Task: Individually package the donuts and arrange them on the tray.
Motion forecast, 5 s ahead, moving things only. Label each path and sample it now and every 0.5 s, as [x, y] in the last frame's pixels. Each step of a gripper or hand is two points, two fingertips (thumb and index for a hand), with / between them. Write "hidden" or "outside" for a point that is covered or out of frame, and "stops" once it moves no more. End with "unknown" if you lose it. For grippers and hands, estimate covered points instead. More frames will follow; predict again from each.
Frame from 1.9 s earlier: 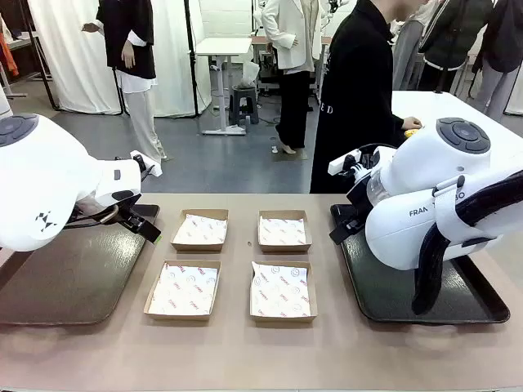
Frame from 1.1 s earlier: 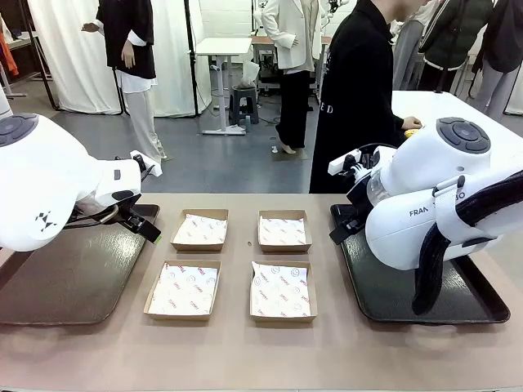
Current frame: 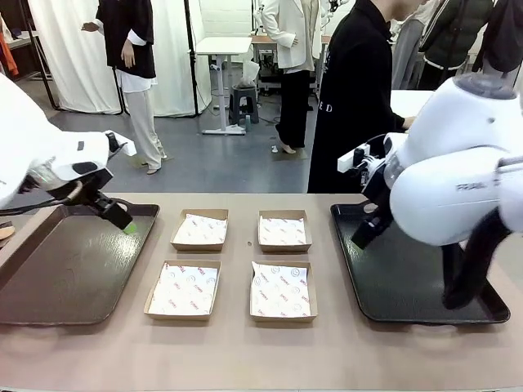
chocolate sprinkled donut: hidden hidden hidden hidden [319, 136] [261, 130] [233, 141] [228, 156] [216, 160] stops
red glazed donut: hidden hidden hidden hidden [347, 136] [293, 133] [268, 147] [267, 162] [259, 164] [257, 162] [257, 159]
yellow glazed donut: hidden [416, 120] [398, 120] [366, 122] [334, 125] [295, 122] [277, 135] [275, 146] [263, 147] [260, 145] [260, 144]
purple sprinkled donut: hidden [419, 128] [395, 126] [351, 125] [306, 124] [264, 119] [243, 129] [238, 141] [223, 144] stops
small black serving tray: hidden [425, 129] [404, 130] [367, 133] [329, 137] [278, 132] [253, 145] [251, 158] [239, 161] stops
hand on the left: outside outside outside outside [290, 132]/[284, 137] [238, 123]/[232, 127] [212, 133]/[206, 135] [202, 145]/[195, 148] [185, 150]/[178, 154] stops
hand on the right: [413, 127]/[420, 125] [419, 113]/[426, 113] [409, 115]/[416, 115] [386, 123]/[392, 125] [363, 132]/[369, 135] [321, 133]/[327, 137] [304, 149]/[310, 154] [307, 161]/[314, 165] [298, 159]/[306, 163] [296, 157]/[303, 161] [295, 154]/[302, 159]
robot's left gripper: [127, 232]/[101, 214] [86, 230]/[60, 209] [85, 206]/[62, 200] outside/[13, 188] outside outside outside stops
robot's right gripper: [386, 226]/[360, 249] [438, 208]/[412, 241] [432, 211]/[405, 232] [470, 206]/[469, 194] [521, 240]/outside [521, 259]/outside stops

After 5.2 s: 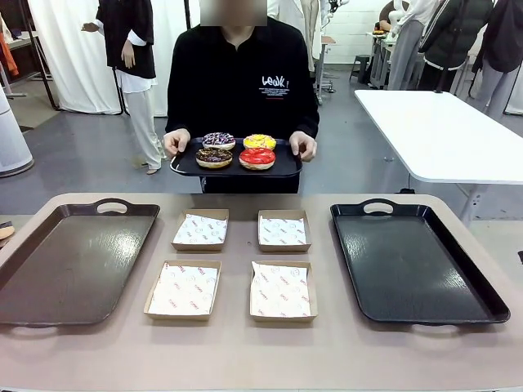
chocolate sprinkled donut: [214, 158] [230, 155] [234, 151] stops
red glazed donut: [257, 158] [272, 156] [276, 153] stops
yellow glazed donut: [260, 143] [274, 141] [277, 138] stops
purple sprinkled donut: [219, 141] [234, 139] [237, 135] stops
small black serving tray: [237, 158] [253, 155] [256, 151] stops
hand on the left: [181, 150]/[175, 154] [197, 147]/[191, 151] [202, 143]/[195, 147] stops
hand on the right: [295, 154]/[302, 158] [309, 152]/[317, 156] stops
robot's left gripper: outside outside [108, 165]/[75, 189] [155, 233]/[113, 237] [172, 271]/[132, 270] [176, 271]/[136, 270] [176, 272]/[137, 271] [178, 283]/[139, 281] [163, 291]/[153, 290] [160, 289]/[157, 289] [160, 289]/[159, 289]

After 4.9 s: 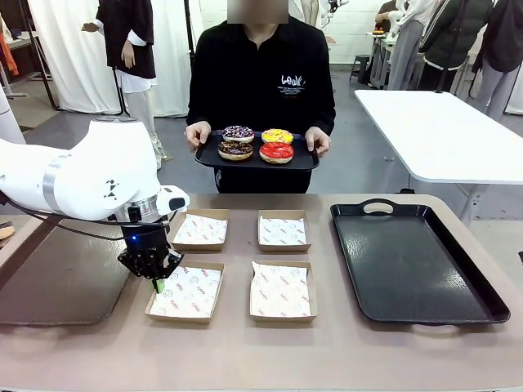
paper-lined cardboard box: [186, 292] [186, 279] [188, 243] [190, 192] [189, 181] stops
chocolate sprinkled donut: [235, 149] [234, 148] [234, 146] [236, 143] [239, 145] [241, 145] [242, 138] [221, 138] [203, 169] [197, 182] [198, 182]
hand on the left: [203, 142]/[196, 146] [202, 140]/[195, 144] [202, 137]/[196, 141] [203, 132]/[197, 136] [207, 126]/[197, 133] [224, 142]/[239, 143] [229, 142]/[247, 141] [202, 140]/[214, 140] [180, 168]/[187, 177] [178, 169]/[180, 179] [190, 151]/[188, 158]
hand on the right: [311, 149]/[319, 153] [309, 149]/[316, 153] [309, 144]/[316, 152] [310, 136]/[316, 151] [312, 137]/[318, 152] [314, 138]/[319, 152] [314, 139]/[320, 152] [315, 139]/[321, 152] [315, 138]/[321, 151] [312, 138]/[318, 151] [306, 138]/[313, 150]
robot's left gripper: [160, 290]/[158, 289] [160, 282]/[160, 282] [152, 222]/[151, 222] [163, 179]/[162, 179] stops

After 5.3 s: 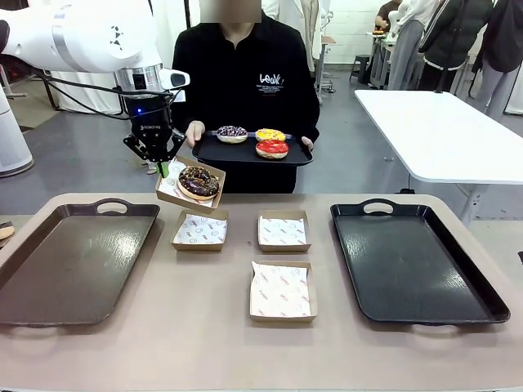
paper-lined cardboard box: [190, 185] [158, 192] [125, 200] [92, 207] [78, 221] [76, 225] [76, 225] [75, 225] [72, 249] [68, 265] [71, 270]
chocolate sprinkled donut: [199, 183] [167, 190] [136, 198] [105, 205] [90, 220] [87, 225] [87, 225] [87, 225] [86, 249] [83, 264] [85, 268]
red glazed donut: [272, 149] [275, 148] [278, 148] [281, 148] stops
yellow glazed donut: [270, 136] [273, 136] [275, 135] [278, 134] stops
purple sprinkled donut: [232, 134] [235, 133] [237, 133] [239, 132] stops
small black serving tray: [253, 148] [255, 148] [258, 147] [261, 147] stops
hand on the left: [197, 140]/[192, 145] [199, 139]/[194, 145] [202, 139]/[197, 145] [204, 139]/[199, 145] [209, 137]/[204, 143] [210, 136]/[205, 141] [208, 136]/[203, 142] stops
hand on the right: [303, 138]/[311, 150] [306, 137]/[313, 150] [309, 137]/[316, 149] [311, 136]/[319, 149] stops
robot's left gripper: [164, 176]/[164, 176] [164, 174]/[164, 174] [115, 171]/[114, 171] [63, 199]/[62, 199] [47, 215]/[47, 215] [45, 218]/[45, 218] [45, 218]/[44, 218] [45, 218]/[44, 218] [43, 243]/[42, 243] [38, 259]/[38, 259] [47, 269]/[46, 269]
robot's right gripper: [521, 260]/outside [517, 255]/outside [446, 200]/[429, 164] [376, 222]/[338, 207] [346, 279]/[306, 271] [343, 278]/[304, 269] [343, 279]/[304, 270] [346, 280]/[306, 273] [354, 290]/[310, 289] [331, 290]/[288, 285] [337, 294]/[294, 290]

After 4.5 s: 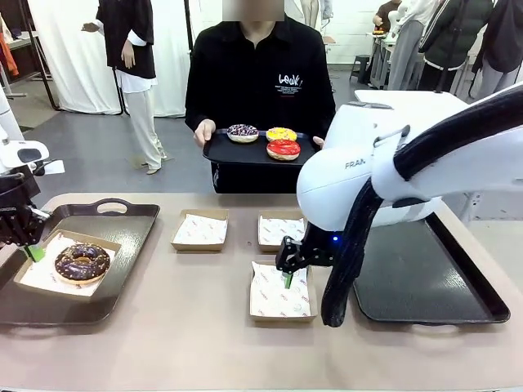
paper-lined cardboard box: [68, 265] [71, 270] [75, 274] [77, 277] [79, 280] [79, 283] [79, 286] stops
paper-lined cardboard box: [283, 292] [283, 292] [283, 292] [283, 292] [283, 292] [283, 292] [283, 292] [282, 292] [281, 292] [278, 266] [276, 227]
chocolate sprinkled donut: [83, 264] [85, 268] [88, 272] [90, 275] [92, 277] [92, 280] stops
robot's left gripper: [38, 259]/[38, 259] [47, 269]/[46, 269] [47, 268]/[47, 268] [46, 267]/[45, 267] [49, 272]/[49, 272] [50, 277]/[50, 277] [67, 274]/[31, 273] [69, 271]/[27, 271] [67, 272]/[25, 271] [59, 261]/[32, 270] outside
robot's right gripper: [331, 290]/[288, 285] [337, 294]/[294, 290] [337, 294]/[294, 289] [333, 289]/[291, 283] [329, 288]/[288, 284] [330, 289]/[290, 286] [320, 291]/[299, 289] [317, 293]/[301, 292] [309, 293]/[309, 293] [308, 283]/[307, 283] [311, 225]/[310, 225]

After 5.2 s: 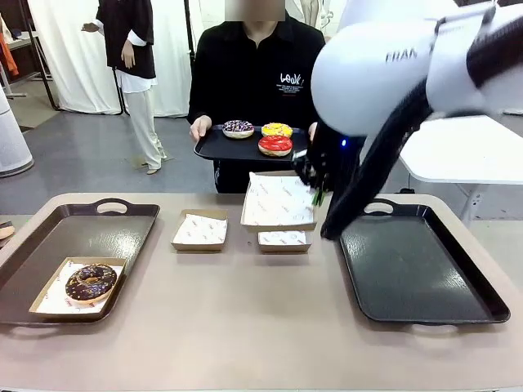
paper-lined cardboard box: [279, 201] [277, 176] [275, 172] [277, 174] [280, 176] [283, 178] [283, 179] [283, 179] [283, 180] [285, 179] [290, 179]
red glazed donut: [275, 145] [271, 144] [272, 144] [274, 150] [276, 155] [281, 169] [284, 174] [284, 174] [284, 174] [285, 174] [288, 175]
yellow glazed donut: [277, 131] [274, 131] [273, 131] [273, 132] [274, 133] [274, 135] [274, 137] [267, 139] [256, 140] [255, 141] [260, 140]
purple sprinkled donut: [238, 129] [235, 128] [235, 129] [235, 131] [235, 133] [235, 136] [235, 138] [229, 140] [217, 140] [215, 140] [221, 139]
small black serving tray: [256, 144] [253, 143] [253, 143] [254, 145] [255, 148] [257, 150] [257, 152] [248, 153] [235, 153] [234, 154] [239, 153]
hand on the left: [202, 135]/[197, 140] [195, 134]/[192, 141] [228, 121]/[242, 110] [239, 140]/[261, 129] [250, 159]/[279, 148] [263, 185]/[299, 173] [244, 156]/[276, 135] [191, 138]/[185, 156] [181, 144]/[176, 151] [180, 145]/[175, 150] [185, 144]/[180, 149]
hand on the right: [311, 139]/[317, 143] outside outside outside outside outside outside [300, 140]/[305, 149] [290, 144]/[296, 151] [290, 145]/[295, 151] [295, 143]/[300, 149]
robot's right gripper: [317, 200]/[316, 200] [311, 176]/[310, 176] [306, 171]/[306, 171] [310, 172]/[310, 172] [312, 173]/[311, 173] [312, 172]/[311, 172] [312, 173]/[311, 172] [312, 173]/[311, 172] [312, 173]/[311, 172] [312, 173]/[311, 172] [320, 170]/[320, 170]

